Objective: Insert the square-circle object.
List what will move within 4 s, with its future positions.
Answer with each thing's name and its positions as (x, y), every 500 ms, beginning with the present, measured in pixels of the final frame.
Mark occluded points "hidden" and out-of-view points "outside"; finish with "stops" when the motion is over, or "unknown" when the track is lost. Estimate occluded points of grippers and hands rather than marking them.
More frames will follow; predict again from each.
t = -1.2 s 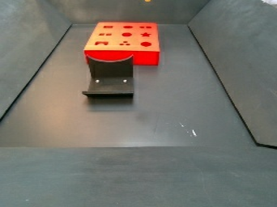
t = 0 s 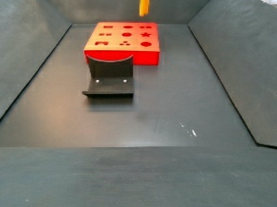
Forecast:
yellow two-pronged peg: (144, 7) (145, 9) (145, 9) (146, 9) (147, 10) (145, 11) (146, 12) (145, 12) (148, 12)

